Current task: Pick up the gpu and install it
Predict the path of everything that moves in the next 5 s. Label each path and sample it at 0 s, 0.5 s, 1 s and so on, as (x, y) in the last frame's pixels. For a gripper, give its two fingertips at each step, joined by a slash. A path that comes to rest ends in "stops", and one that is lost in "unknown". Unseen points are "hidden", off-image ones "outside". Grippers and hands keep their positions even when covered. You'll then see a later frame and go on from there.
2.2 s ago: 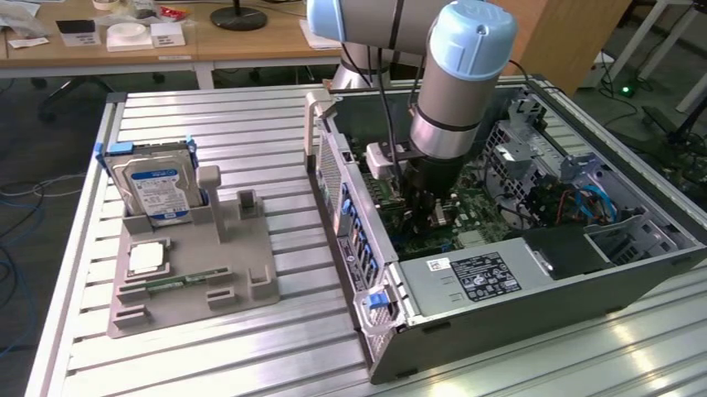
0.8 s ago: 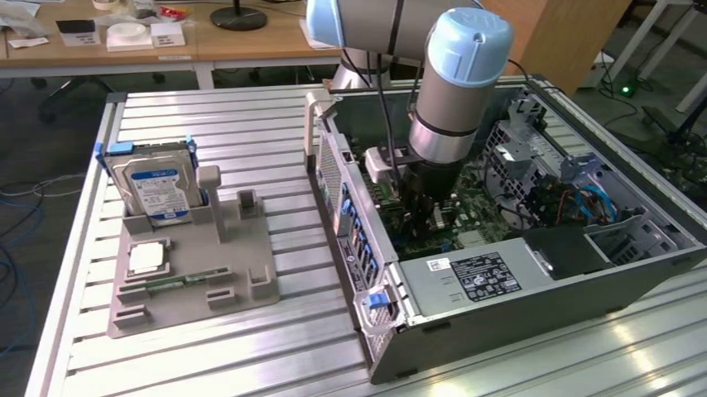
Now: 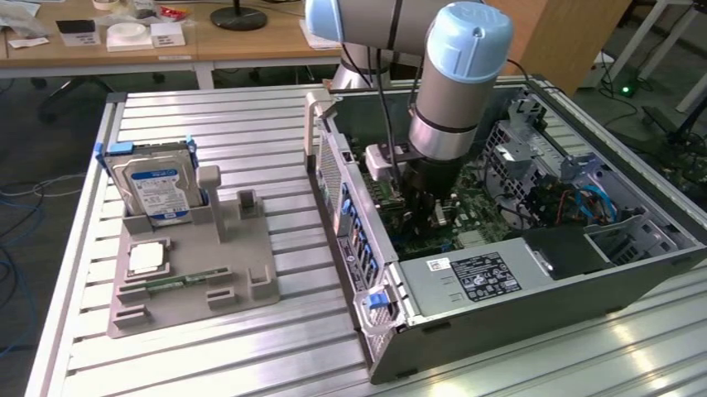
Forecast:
gripper: (409, 225)/(414, 238) (411, 219)/(417, 233) (414, 212)/(420, 226) (417, 205)/(424, 218) (419, 200)/(426, 214) (421, 204)/(424, 210) (422, 207)/(422, 207) (422, 207)/(422, 207) (422, 207)/(422, 207) (422, 207)/(422, 207) (417, 208)/(417, 208)

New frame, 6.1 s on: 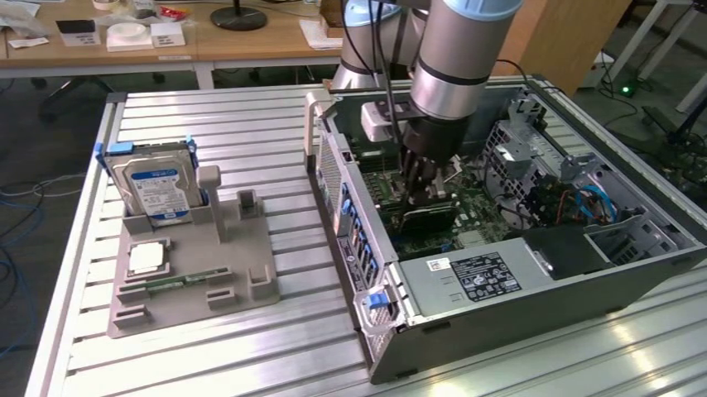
gripper: (407, 209)/(408, 209) (405, 209)/(405, 210) (404, 210)/(404, 211) (399, 211)/(399, 212) (398, 212)/(398, 212) (397, 214)/(398, 214) (397, 215)/(397, 215) (398, 211)/(399, 211) (420, 206)/(420, 206) (429, 204)/(429, 204) (430, 204)/(430, 204)

